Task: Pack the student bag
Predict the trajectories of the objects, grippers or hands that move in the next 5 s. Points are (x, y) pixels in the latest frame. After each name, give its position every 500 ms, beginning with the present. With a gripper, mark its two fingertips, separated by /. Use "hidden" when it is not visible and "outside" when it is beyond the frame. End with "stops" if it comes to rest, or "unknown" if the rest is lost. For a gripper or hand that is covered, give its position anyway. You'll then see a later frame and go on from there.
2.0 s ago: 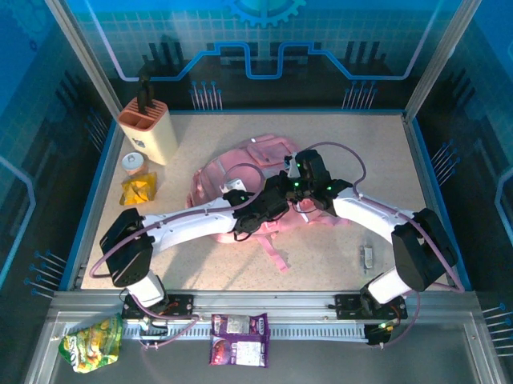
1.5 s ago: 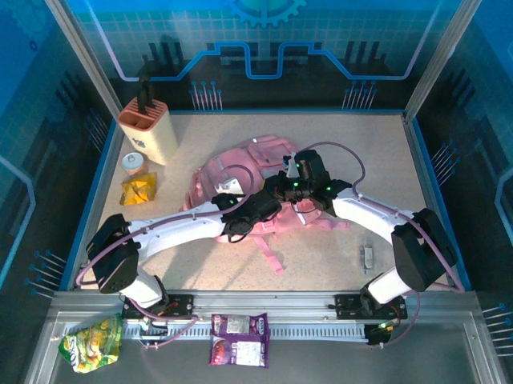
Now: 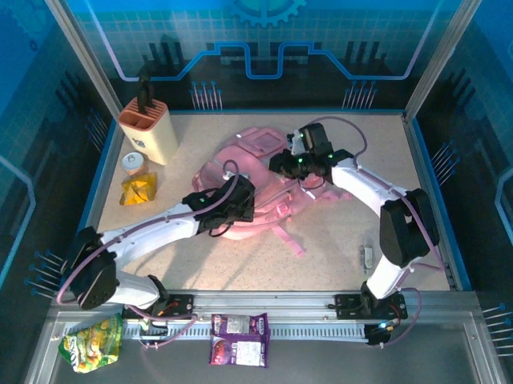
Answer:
pink backpack: (256, 184) (257, 184) (258, 185) (260, 185) (265, 186) (268, 188) (268, 188) (268, 188) (269, 186) stops
robot's left gripper: (247, 207)/(247, 207) (262, 210)/(262, 210) (262, 211)/(262, 211) (250, 206)/(250, 206) (241, 202)/(242, 202) (265, 210)/(265, 210) (265, 210)/(266, 210) (266, 210)/(266, 210) (264, 211)/(264, 211) (255, 208)/(256, 208) (242, 197)/(242, 197)
robot's right gripper: (269, 168)/(272, 170) (277, 179)/(286, 186) (267, 190)/(272, 196) (280, 192)/(280, 192) (292, 177)/(294, 179) (302, 172)/(313, 181) (290, 200)/(300, 211) (281, 194)/(289, 205) (283, 196)/(284, 197) (293, 181)/(294, 181) (298, 179)/(298, 179)

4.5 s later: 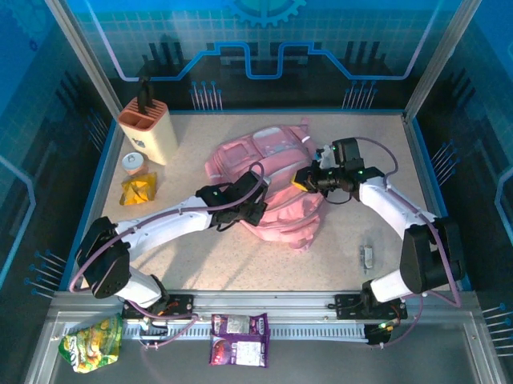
small clear packaged stationery item: (366, 258) (366, 258) (366, 258) (366, 258) (366, 258) (363, 258) (359, 258) (354, 258) (338, 263) (337, 265) (341, 263)
robot's left gripper: (256, 208)/(256, 208) (242, 197)/(242, 197) (233, 197)/(243, 199) (244, 214)/(270, 218) (250, 221)/(277, 223) (249, 221)/(275, 222) stops
robot's right gripper: (293, 181)/(293, 181) (298, 179)/(298, 179) (302, 177)/(310, 181) (326, 202)/(353, 209) (343, 234)/(372, 246) (345, 245)/(371, 261) (333, 243)/(357, 254) (335, 249)/(364, 261) (321, 253)/(347, 261) (319, 253)/(349, 258) (322, 254)/(351, 256)

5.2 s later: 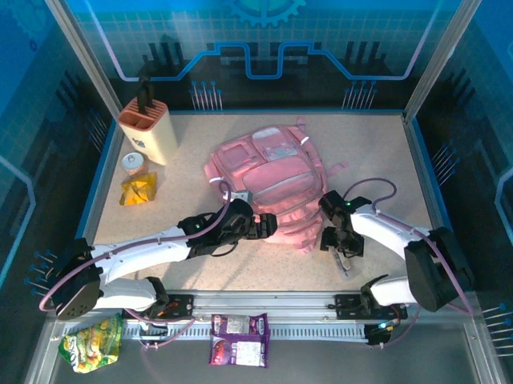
small clear packaged stationery item: (342, 262) (346, 261) (342, 260) (339, 255) (337, 244) (333, 230) (321, 215) (309, 199) (300, 188) (292, 188) hidden
robot's left gripper: (246, 222)/(272, 221) (246, 222)/(272, 221) (244, 221)/(271, 220) (241, 220)/(268, 219) (242, 196)/(270, 211) (264, 186)/(279, 203) (270, 179)/(272, 181) (276, 176)/(277, 177) (281, 178)/(282, 178) stops
robot's right gripper: (329, 249)/(352, 253) (333, 246)/(357, 254) (332, 252)/(349, 256) (335, 247)/(347, 250) (332, 228)/(344, 231) (329, 218)/(340, 221) (323, 210)/(335, 213) (304, 187)/(314, 189) (298, 173)/(308, 180) (291, 179)/(302, 187) (284, 181)/(292, 189)

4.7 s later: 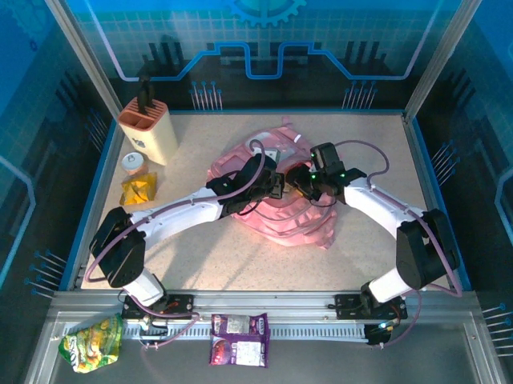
pink backpack: (277, 185) (277, 185) (277, 185) (277, 185) (285, 181) (290, 180) stops
robot's left gripper: (280, 179)/(281, 179) (279, 180)/(280, 180) (248, 189)/(266, 187) (244, 199)/(259, 192) (273, 200)/(282, 194) (272, 194)/(284, 187) (258, 200)/(271, 192) (257, 204)/(270, 194) (259, 211)/(272, 200) (263, 204)/(267, 199) (246, 196)/(248, 193)
robot's right gripper: (286, 181)/(295, 188) (286, 182)/(295, 190) (299, 188)/(316, 195) (290, 205)/(310, 207) (296, 205)/(316, 206) (299, 206)/(314, 208) (288, 206)/(305, 212) (289, 204)/(299, 209) (295, 207)/(296, 207) (303, 211)/(304, 211) (316, 209)/(317, 209)

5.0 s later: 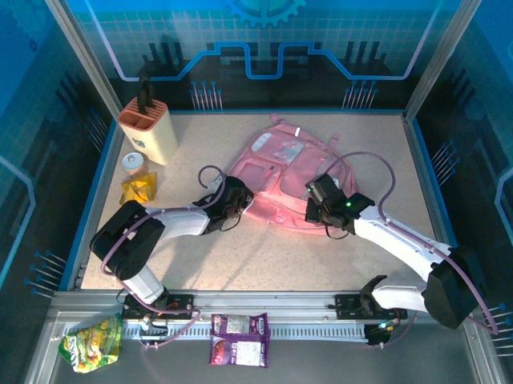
pink backpack: (290, 179) (291, 179) (291, 179) (291, 179) (291, 179) (286, 181) (281, 185) (273, 190) (273, 190) (271, 190) (268, 190)
robot's left gripper: (245, 196)/(248, 193) (250, 200)/(256, 193) (284, 201)/(293, 190) (292, 200)/(299, 192) (294, 196)/(295, 195) (280, 193)/(280, 193) (253, 189)/(253, 189) (228, 192)/(237, 184) (251, 206)/(256, 201) (249, 201)/(249, 200) (231, 187)/(232, 186)
robot's right gripper: (316, 209)/(317, 209) (322, 210)/(322, 210) (320, 211)/(320, 211) (318, 211)/(319, 211) (323, 210)/(323, 210) (323, 202)/(323, 202) (293, 214)/(293, 214) (272, 218)/(272, 218) (272, 218)/(273, 218) (286, 213)/(287, 213) (292, 209)/(292, 209)

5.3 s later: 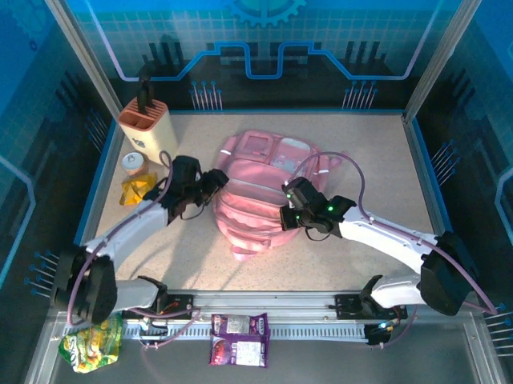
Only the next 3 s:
robot's left gripper: (218, 189)/(226, 180) (252, 208)/(261, 196) (258, 201)/(258, 200) (251, 195)/(251, 194) (205, 194)/(228, 179) (143, 206)/(172, 196) (162, 187)/(189, 185)
robot's right gripper: (284, 215)/(285, 215) (284, 216)/(285, 215) (287, 214)/(287, 214) (293, 201)/(293, 201) (303, 185)/(331, 182) (350, 186)/(379, 190) (332, 185)/(358, 182)

